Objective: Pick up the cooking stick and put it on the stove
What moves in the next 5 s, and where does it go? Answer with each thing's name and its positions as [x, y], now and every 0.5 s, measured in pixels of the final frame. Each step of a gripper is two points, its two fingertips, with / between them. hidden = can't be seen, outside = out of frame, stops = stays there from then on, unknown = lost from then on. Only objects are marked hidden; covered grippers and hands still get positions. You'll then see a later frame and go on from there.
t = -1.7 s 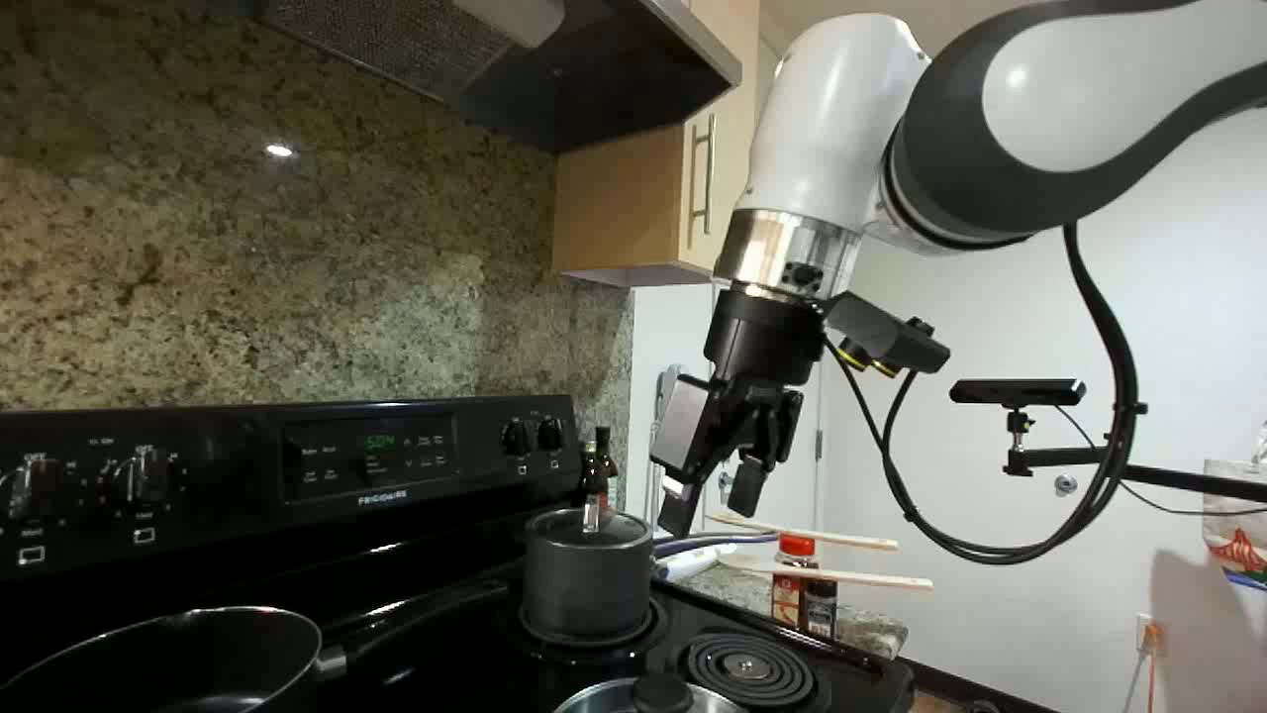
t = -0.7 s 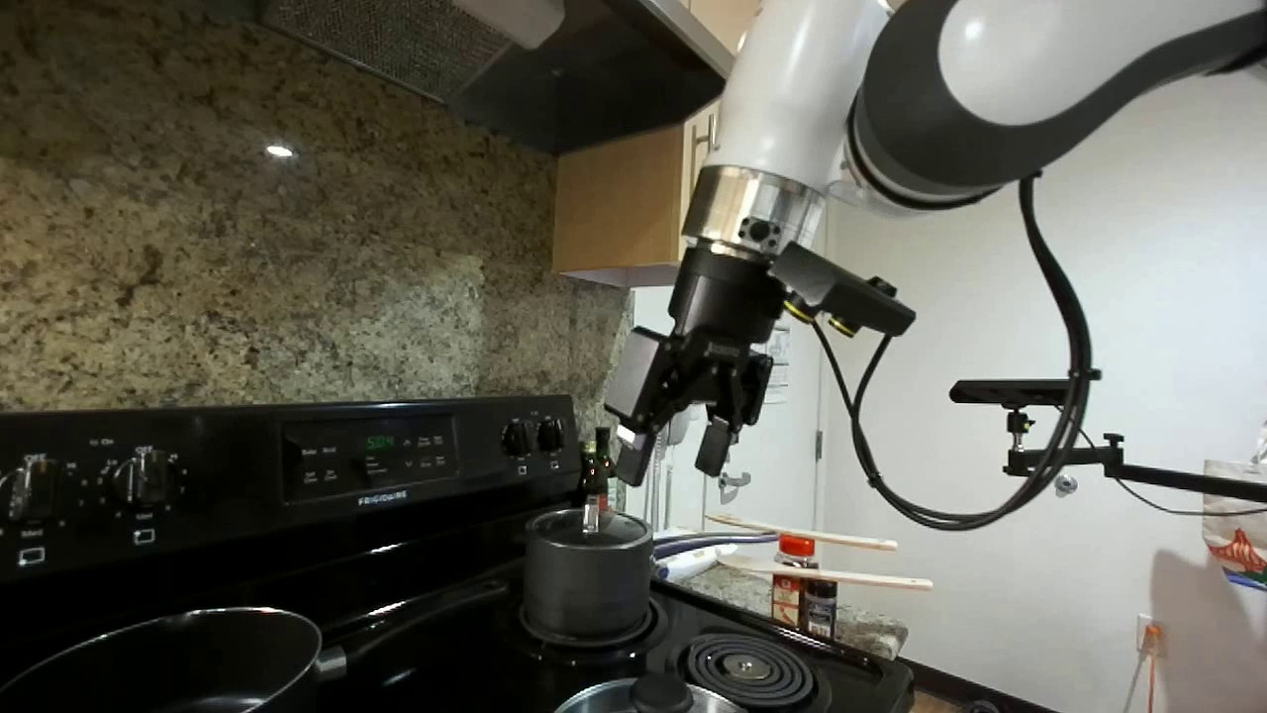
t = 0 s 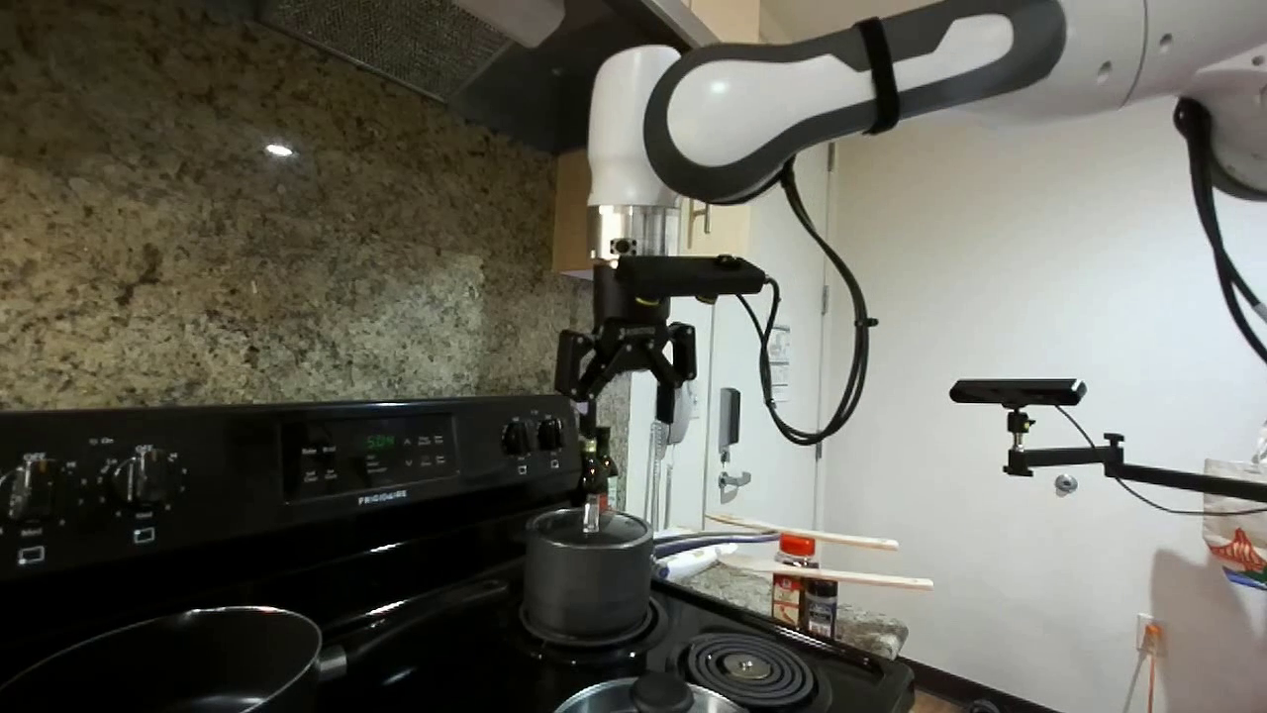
gripper: [662, 422]/[591, 436] [672, 426]/[605, 442] [729, 451]/[689, 473] [741, 451]/[701, 472] [768, 431]/[746, 448] [768, 443]/[753, 461] [796, 460]/[793, 476] [803, 500]/[797, 511] [799, 518]/[790, 528] [789, 535]/[776, 542] [777, 537]/[771, 540]

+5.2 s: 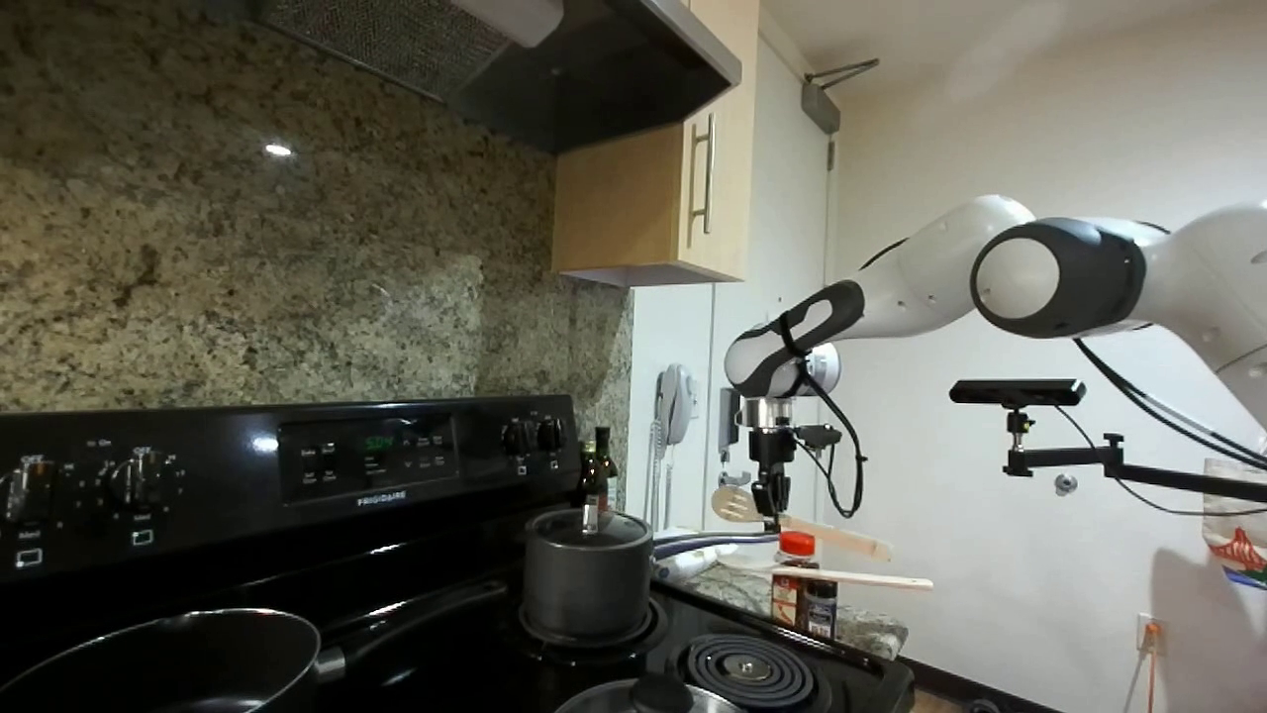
slotted wooden spoon: [794, 523] [790, 488] [794, 455] [810, 491] [789, 493] [774, 498] [765, 510] [736, 556] [727, 570] [672, 583] [620, 603]
gripper: [775, 537]/[772, 539] [768, 503]/[767, 504] [768, 466]/[768, 466] [786, 516]/[787, 517] [784, 512]/[785, 513] [745, 538]/[746, 539] [747, 538]/[748, 539] [726, 593]/[729, 595] [722, 610]/[726, 612] [674, 620]/[679, 622] [623, 635]/[629, 638]

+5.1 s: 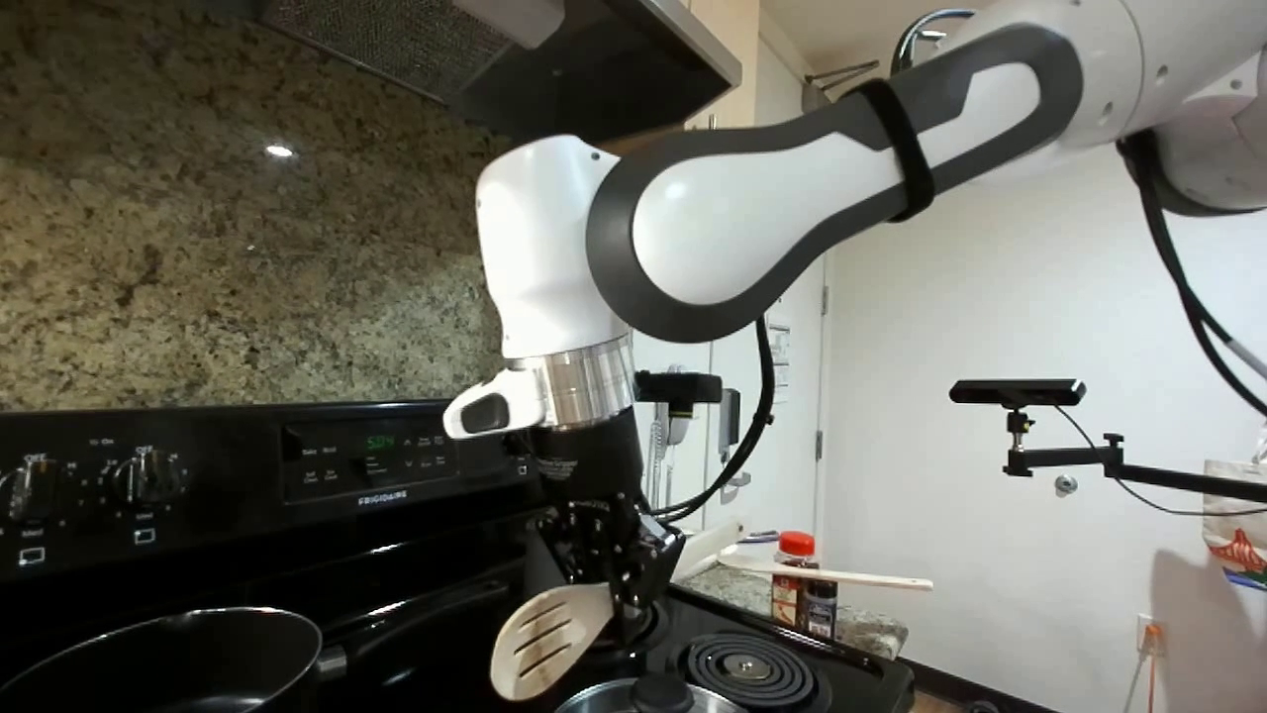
slotted wooden spoon: [614, 606] [562, 624] [519, 638] [522, 683] [560, 699] hidden hidden hidden hidden hidden hidden
gripper: [623, 634]/[630, 636] [568, 644]/[575, 647] [518, 695]/[527, 697] outside outside outside outside outside outside outside outside

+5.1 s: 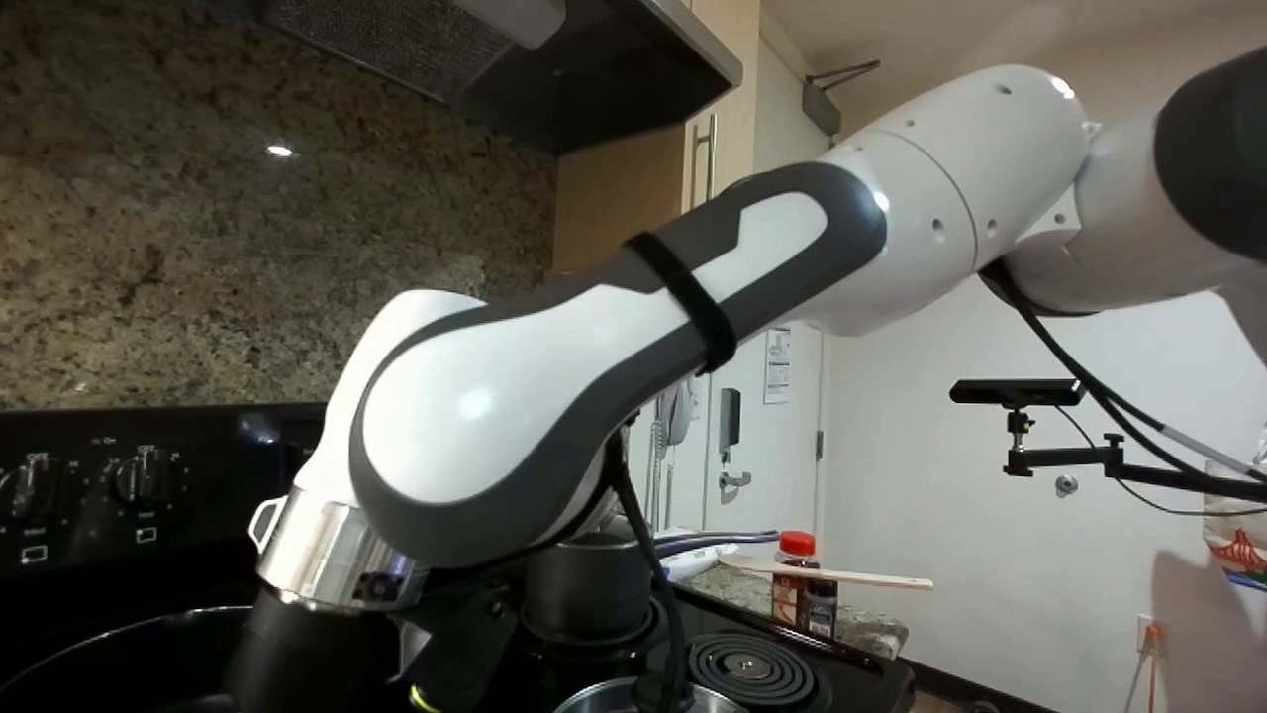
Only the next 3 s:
gripper: outside outside outside outside [382, 711]/outside [437, 630]/[395, 711] [468, 586]/[424, 655]

